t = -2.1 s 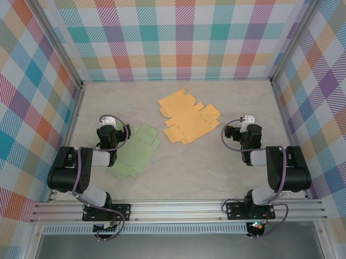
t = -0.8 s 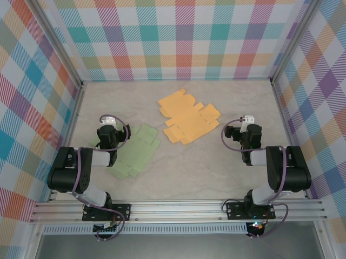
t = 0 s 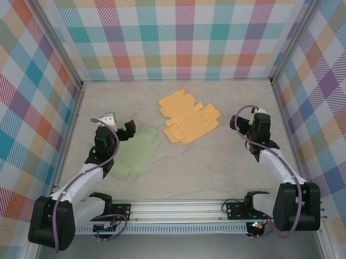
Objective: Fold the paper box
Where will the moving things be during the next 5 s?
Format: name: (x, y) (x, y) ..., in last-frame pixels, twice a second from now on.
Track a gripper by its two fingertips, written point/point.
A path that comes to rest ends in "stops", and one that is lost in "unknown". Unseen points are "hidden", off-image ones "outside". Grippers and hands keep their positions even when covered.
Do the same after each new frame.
orange paper box blank: (189, 117) (189, 117) (189, 117) (189, 117) (189, 116) (189, 116) (189, 115) (194, 106) (196, 102) (187, 118) (187, 125)
robot's left gripper: (111, 123)/(130, 120) (141, 122)/(159, 122) (155, 124)/(168, 124) (159, 127)/(168, 128) (164, 130)/(169, 130) (165, 131)/(169, 131) (165, 129)/(170, 129) (164, 97)/(175, 100) (171, 82)/(184, 99) (176, 85)/(182, 109) (187, 103)/(190, 125)
robot's right gripper: (236, 118)/(253, 124) (225, 132)/(239, 141) (219, 129)/(228, 136) (214, 121)/(220, 126) (210, 117)/(215, 122) (209, 116)/(215, 122) (213, 120)/(213, 121) (217, 96)/(217, 96) (218, 92)/(218, 91) (212, 97)/(213, 97) (206, 104)/(206, 104)

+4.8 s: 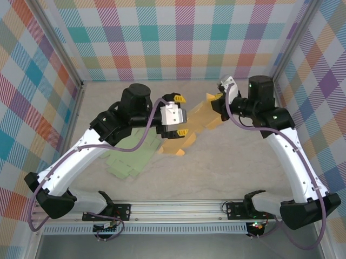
orange paper box blank: (188, 125) (187, 124) (184, 120) (182, 119) (181, 119) (182, 119) (183, 118) (183, 119) (186, 114) (191, 109) (188, 114)
robot's left gripper: (185, 104)/(188, 128) (187, 102)/(190, 117) (186, 106)/(186, 106) (160, 101)/(160, 101) (154, 102)/(154, 102) (154, 102)/(154, 102) (153, 96)/(160, 106) (154, 77)/(166, 104) (167, 92)/(173, 114) (172, 76)/(178, 99) (178, 67)/(182, 90)
robot's right gripper: (209, 101)/(209, 100) (205, 105)/(205, 105) (202, 107)/(207, 102) (205, 125)/(221, 111) (210, 123)/(227, 112) (211, 119)/(217, 114) (212, 116)/(213, 116) (213, 119)/(213, 119) (213, 120)/(213, 119) (211, 119)/(211, 119) (205, 122)/(205, 122)

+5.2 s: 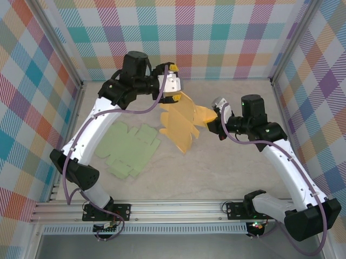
orange paper box blank: (184, 119) (184, 118) (189, 122) (195, 126) (201, 130) (200, 139) (200, 147) stops
robot's left gripper: (177, 71)/(179, 93) (173, 83)/(174, 91) (171, 96)/(171, 97) (181, 104)/(181, 104) (187, 109)/(187, 109) (189, 114)/(189, 115) (189, 122)/(189, 122) stops
robot's right gripper: (205, 123)/(205, 122) (204, 123)/(204, 123) (206, 120)/(206, 119) (218, 116)/(226, 114) (229, 113)/(242, 116) (225, 109)/(233, 116) (217, 114)/(224, 120) (207, 117)/(212, 122) (211, 117)/(216, 122) (218, 137)/(224, 142) (215, 140)/(220, 144)

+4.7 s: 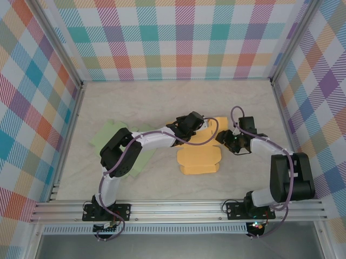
orange paper box blank: (199, 145) (199, 145) (197, 145) (195, 146) (196, 139) (197, 134) (197, 134) (197, 133) (196, 133) stops
robot's left gripper: (188, 121)/(188, 121) (188, 121)/(188, 121) (187, 121)/(187, 121) (186, 121)/(186, 121) (186, 118)/(186, 118) (190, 111)/(190, 111) (190, 111)/(190, 111) (190, 112)/(190, 112) stops
robot's right gripper: (217, 139)/(223, 144) (213, 138)/(218, 141) (208, 134)/(211, 137) (207, 134)/(211, 136) (230, 126)/(234, 130) (237, 119)/(240, 123) (228, 118)/(231, 122) (222, 119)/(225, 123) (219, 124)/(223, 127) (216, 128)/(221, 131) (210, 132)/(217, 135)

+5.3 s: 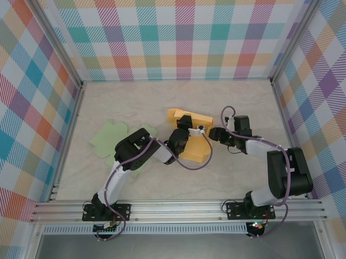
orange paper box blank: (194, 134) (194, 134) (194, 134) (195, 134) (197, 134) (198, 134) (199, 133) (200, 133) stops
robot's left gripper: (189, 114)/(189, 114) (189, 114)/(189, 114) (189, 114)/(189, 114) (189, 114)/(189, 115) (186, 110)/(190, 120) (170, 105)/(185, 118) (148, 107)/(170, 112) (141, 113)/(161, 111) (157, 115)/(176, 114) (164, 117)/(182, 117) (172, 116)/(190, 115)
robot's right gripper: (209, 134)/(217, 137) (209, 132)/(217, 135) (207, 130)/(216, 132) (207, 128)/(213, 129) (210, 126)/(213, 127) (212, 127)/(213, 127) (213, 122)/(215, 122) (215, 120)/(216, 120) (213, 120)/(215, 120) (215, 121)/(216, 121) (218, 120)/(219, 120)

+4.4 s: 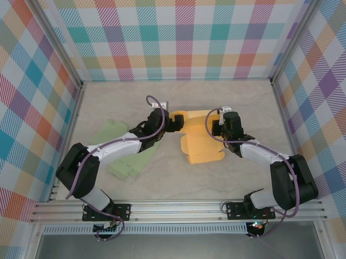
robot's left gripper: (161, 117)/(180, 117) (173, 116)/(191, 116) (158, 126)/(176, 124) (162, 139)/(176, 137) (179, 132)/(188, 132) (189, 127)/(195, 127) (188, 129)/(196, 130) (169, 118)/(183, 121) (151, 117)/(165, 117) (168, 120)/(180, 123) (178, 125)/(189, 129)

